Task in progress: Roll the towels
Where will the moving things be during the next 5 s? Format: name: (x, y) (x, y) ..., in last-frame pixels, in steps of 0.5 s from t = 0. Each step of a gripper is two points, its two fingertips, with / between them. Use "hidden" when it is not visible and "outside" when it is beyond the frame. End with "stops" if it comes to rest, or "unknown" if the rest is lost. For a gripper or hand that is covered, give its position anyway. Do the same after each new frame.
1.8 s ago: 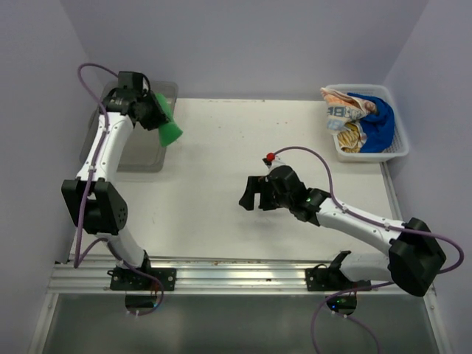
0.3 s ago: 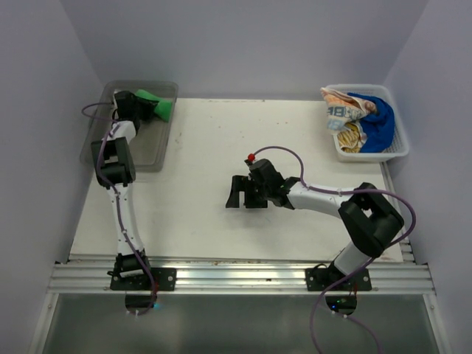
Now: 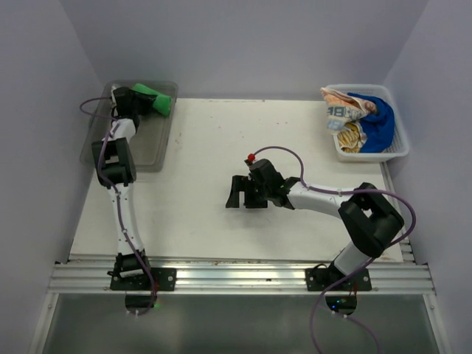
robot's left gripper: (155, 101)/(156, 97) (154, 105)/(154, 101) (152, 111)/(155, 95) (152, 114)/(156, 98) (151, 102)/(153, 93) (154, 104)/(156, 95) (153, 109)/(159, 92) (152, 114)/(158, 98) (148, 110)/(153, 97) (150, 102)/(152, 98) (153, 98)/(156, 92)

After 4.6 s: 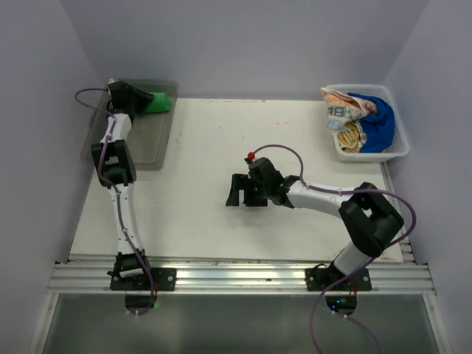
orange and blue lettered towel: (346, 108) (346, 108) (346, 108) (346, 108) (346, 108) (346, 108) (348, 105) (325, 104) (269, 144) (237, 184) (238, 184)
robot's left gripper: (151, 101)/(153, 96) (153, 99)/(156, 91) (148, 97)/(153, 88) (137, 98)/(146, 89) (160, 123)/(174, 117) (173, 152)/(190, 148) (177, 153)/(194, 150) (174, 153)/(193, 149) (146, 142)/(166, 135) (191, 157)/(208, 157) (208, 175)/(226, 177)
robot's right gripper: (227, 204)/(246, 204) (228, 205)/(246, 205) (228, 205)/(247, 205) (245, 176)/(268, 174) (321, 123)/(345, 133) (346, 113)/(363, 127) (346, 110)/(346, 110) (350, 56)/(350, 56) (264, 133)/(272, 133) (276, 178)/(290, 181) (255, 192)/(268, 196)

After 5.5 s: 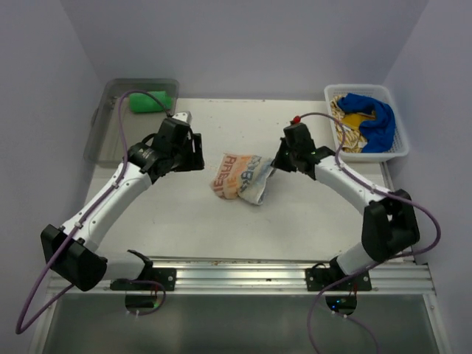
orange and blue lettered towel: (242, 178) (297, 154) (264, 185) (264, 185) (264, 185) (264, 185) (261, 184) (256, 182) (256, 172) (256, 158) (253, 153)
robot's left gripper: (184, 164)/(203, 163) (170, 160)/(189, 157) (161, 162)/(181, 158) (220, 194)/(236, 198) (223, 192)/(236, 196) (227, 190)/(229, 191) (220, 179)/(220, 179) (202, 179)/(202, 179) (202, 180)/(202, 180) (203, 129)/(203, 129) (190, 187)/(190, 187)
robot's right gripper: (274, 164)/(274, 164) (266, 121)/(266, 121) (251, 170)/(267, 168) (292, 186)/(308, 190) (292, 182)/(310, 186) (292, 182)/(310, 186) (290, 182)/(308, 186) (292, 195)/(307, 199) (294, 205)/(299, 207) (318, 120)/(318, 120) (316, 191)/(325, 195)

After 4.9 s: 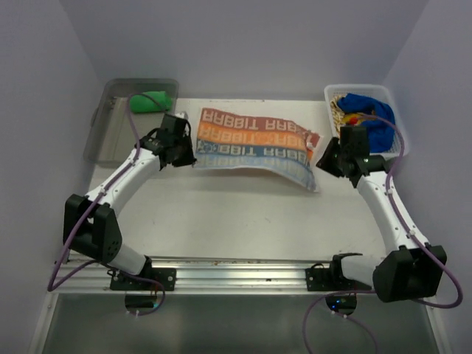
orange and blue lettered towel: (255, 145) (247, 174) (246, 178) (249, 175) (258, 143) (262, 151) (265, 208) (251, 216) (249, 200) (248, 186) (248, 186)
robot's left gripper: (194, 162)/(194, 162) (184, 199)/(184, 199) (183, 198)/(183, 198) (186, 185)/(186, 185) (175, 125)/(175, 125) (170, 134)/(170, 134) (165, 199)/(165, 199) (172, 191)/(172, 191) (187, 171)/(187, 171) (182, 162)/(182, 162) (176, 153)/(176, 153)
robot's right gripper: (318, 165)/(324, 168) (309, 199)/(324, 206) (305, 197)/(315, 203) (315, 190)/(315, 190) (342, 133)/(342, 133) (356, 145)/(356, 145) (364, 194)/(364, 194) (333, 206)/(333, 206) (320, 170)/(320, 170) (317, 155)/(318, 155) (334, 149)/(335, 149)

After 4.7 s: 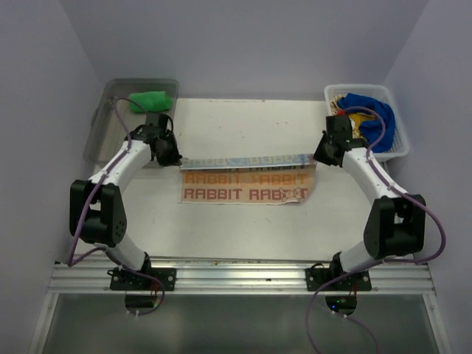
orange and blue lettered towel: (247, 180) (249, 189) (251, 199) (252, 202) (250, 184) (250, 190) stops
robot's left gripper: (180, 163)/(180, 163) (171, 152)/(171, 152) (172, 183)/(172, 183) (181, 183)/(181, 183) (183, 168)/(183, 168) (181, 185)/(181, 185) (180, 197)/(180, 197) (180, 200)/(180, 200) (181, 203)/(181, 203) (180, 197)/(180, 197) (181, 205)/(181, 205)
robot's right gripper: (319, 158)/(319, 158) (346, 158)/(346, 158) (364, 194)/(365, 194) (326, 181)/(326, 181) (319, 158)/(319, 158) (321, 188)/(321, 188) (320, 193)/(320, 193) (320, 194)/(320, 194) (318, 198)/(318, 198) (318, 197)/(318, 197) (319, 191)/(319, 191)

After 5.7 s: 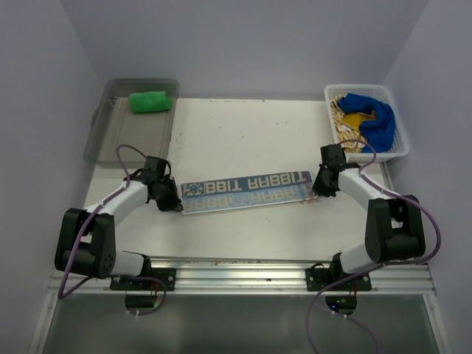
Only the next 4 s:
robot's left gripper: (182, 209)/(182, 209) (179, 210)/(184, 208) (174, 191)/(186, 187) (192, 188)/(201, 186) (190, 181)/(199, 179) (196, 183)/(205, 182) (187, 176)/(196, 175) (183, 187)/(191, 186) (180, 186)/(188, 185)
robot's right gripper: (318, 193)/(318, 193) (317, 194)/(319, 194) (314, 182)/(328, 186) (302, 174)/(304, 175) (301, 175)/(304, 175) (308, 177)/(311, 177) (310, 173)/(312, 173) (307, 183)/(309, 183) (314, 189)/(320, 191)

